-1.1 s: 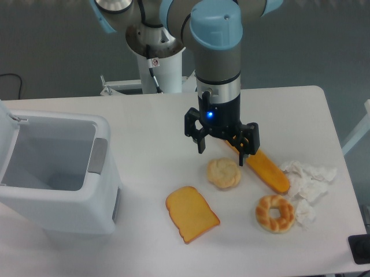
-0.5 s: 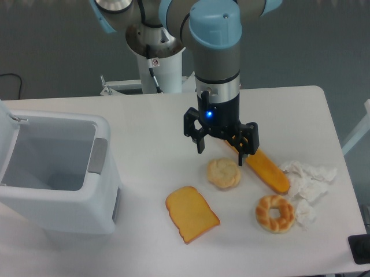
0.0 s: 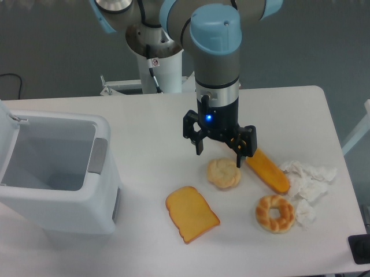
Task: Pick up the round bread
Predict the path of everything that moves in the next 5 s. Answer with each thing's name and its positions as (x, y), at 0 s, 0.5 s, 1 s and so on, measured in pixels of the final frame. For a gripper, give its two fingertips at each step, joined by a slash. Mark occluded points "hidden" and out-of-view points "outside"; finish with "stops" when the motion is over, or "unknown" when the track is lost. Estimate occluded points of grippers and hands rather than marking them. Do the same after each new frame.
gripper: (238, 165)/(201, 153) (237, 165)/(201, 154) (235, 167)/(199, 155) (229, 175)/(195, 161) (237, 177)/(203, 165) (252, 169)/(219, 162) (259, 166)/(226, 160) (256, 162)/(225, 158) (255, 168)/(226, 163) (252, 171)/(223, 167) (252, 175)/(223, 170)

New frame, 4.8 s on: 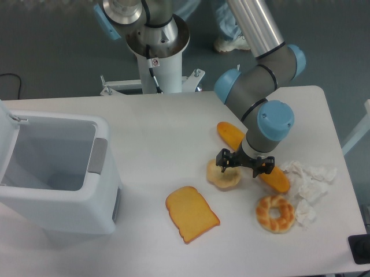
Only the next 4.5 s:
pale round bread: (224, 173) (224, 173) (226, 174) (228, 176) (228, 177) (227, 174) (225, 171) (227, 160) (230, 151) (230, 150)
gripper: (252, 174)/(224, 170) (252, 176)/(223, 170) (244, 176)/(229, 174) (242, 177)/(232, 175) (242, 179)/(231, 177) (246, 175)/(234, 172) (241, 174)/(229, 169) (241, 165)/(230, 158) (244, 155)/(234, 149) (245, 155)/(234, 148)

